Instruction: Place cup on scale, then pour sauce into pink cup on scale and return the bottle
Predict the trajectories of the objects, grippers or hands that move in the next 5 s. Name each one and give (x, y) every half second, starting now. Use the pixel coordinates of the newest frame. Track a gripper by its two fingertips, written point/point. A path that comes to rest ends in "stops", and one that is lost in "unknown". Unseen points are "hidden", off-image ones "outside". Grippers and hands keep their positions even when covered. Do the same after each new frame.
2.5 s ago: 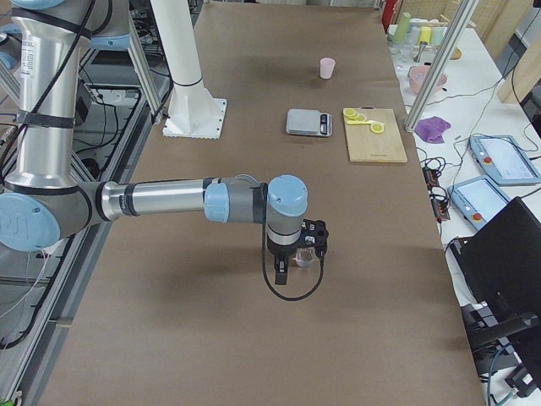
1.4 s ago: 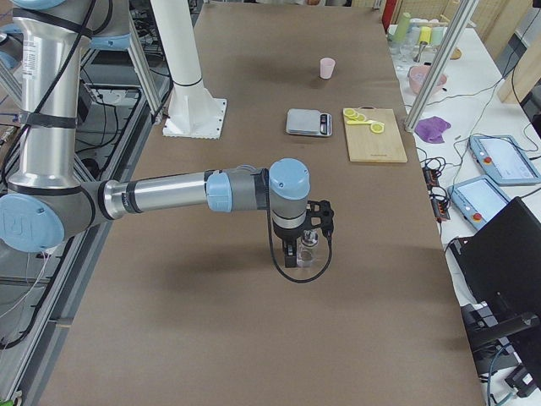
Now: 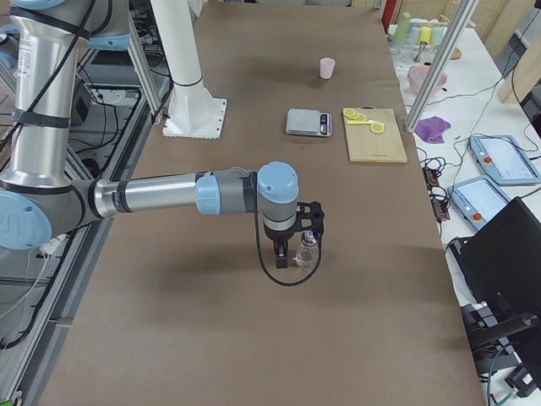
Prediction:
pink plastic cup: (327, 69) (327, 69) (327, 69) (327, 69) (327, 69) (327, 69) (327, 68) (327, 66) (326, 64) (321, 74) (314, 90)
robot's left gripper: outside/(319, 4) (328, 17)/(323, 22) (334, 34)/(331, 41) (337, 48)/(335, 55) (335, 54)/(333, 61) (333, 55)/(331, 61) (330, 61)/(328, 65) (328, 64)/(328, 64) (329, 59)/(329, 59) (318, 72)/(318, 72) (309, 92)/(309, 92)
robot's right gripper: (279, 235)/(281, 264) (273, 240)/(273, 269) stops

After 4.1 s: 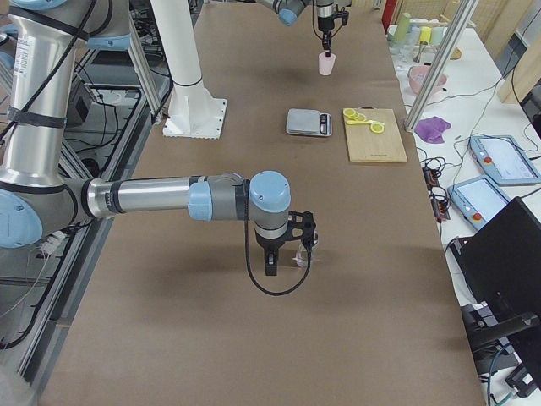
pink plastic cup: (326, 63) (319, 78) (312, 94) (307, 105) (307, 107) stops
robot's left gripper: (328, 59)/(328, 59) (315, 77)/(315, 77) (309, 96)/(309, 96) (307, 102)/(307, 102) (308, 104)/(308, 104) (309, 105)/(309, 106) (311, 97)/(310, 106) (320, 74)/(318, 83) (332, 37)/(326, 46) (334, 7)/(327, 16) outside/(319, 8)
robot's right gripper: (272, 241)/(272, 270) (272, 241)/(272, 270) (272, 241)/(272, 270) (272, 241)/(271, 270) (272, 241)/(272, 270) (272, 241)/(271, 271) (272, 241)/(272, 270) (275, 239)/(276, 268) (279, 235)/(281, 264) (280, 229)/(279, 257) (279, 230)/(276, 256)

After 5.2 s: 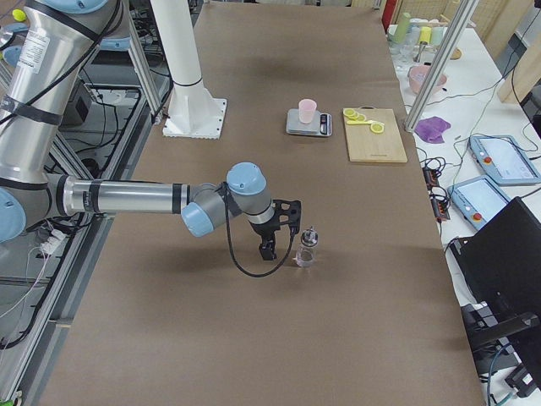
robot's right gripper: (277, 231)/(274, 257) (277, 233)/(274, 258) (282, 236)/(277, 260) (283, 243)/(280, 267) (282, 245)/(282, 269) (284, 248)/(284, 271) (285, 251)/(287, 274) (291, 246)/(294, 268) (295, 245)/(298, 267) (297, 246)/(301, 267) (299, 245)/(303, 267)

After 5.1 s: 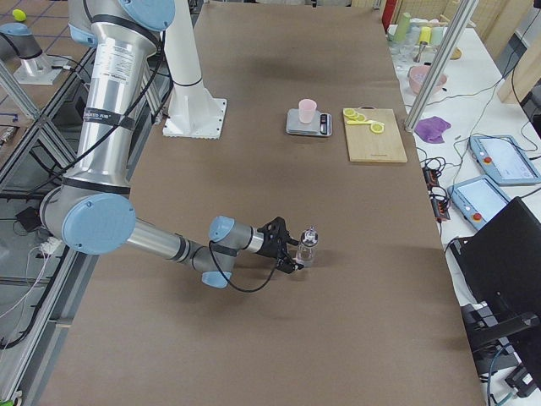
clear glass sauce bottle: (307, 249) (307, 249) (307, 249) (307, 249) (307, 246) (307, 243) (310, 233) (316, 217) (321, 198) (327, 172) (327, 149)
robot's left gripper: (317, 2)/(313, 10) (317, 2)/(313, 10) (317, 2)/(313, 10) (317, 2)/(313, 10) (317, 2)/(313, 10) (317, 2)/(313, 10) (317, 2)/(313, 10) (311, 3)/(308, 10) outside/(295, 6) outside/(290, 4) outside/(290, 4)
robot's right gripper: (299, 245)/(303, 267) (301, 246)/(305, 267) (304, 243)/(308, 265) (308, 242)/(312, 262) (310, 245)/(313, 262) (311, 244)/(314, 260) (311, 238)/(315, 253) (316, 223)/(320, 238) (322, 202)/(325, 216) (329, 178)/(332, 190) (328, 154)/(331, 162)

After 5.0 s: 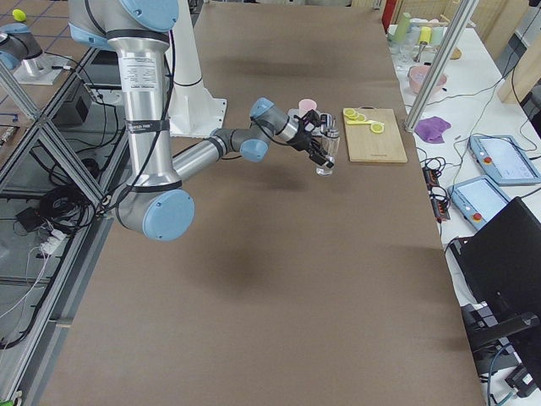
clear glass sauce bottle: (328, 150) (320, 135) (312, 129) (306, 124) stops
robot's right gripper: (329, 155)/(332, 163) (320, 144)/(323, 149) (313, 142)/(315, 143) (307, 137)/(309, 137) (305, 136)/(307, 133) (306, 136)/(309, 130) (308, 133)/(311, 125) stops

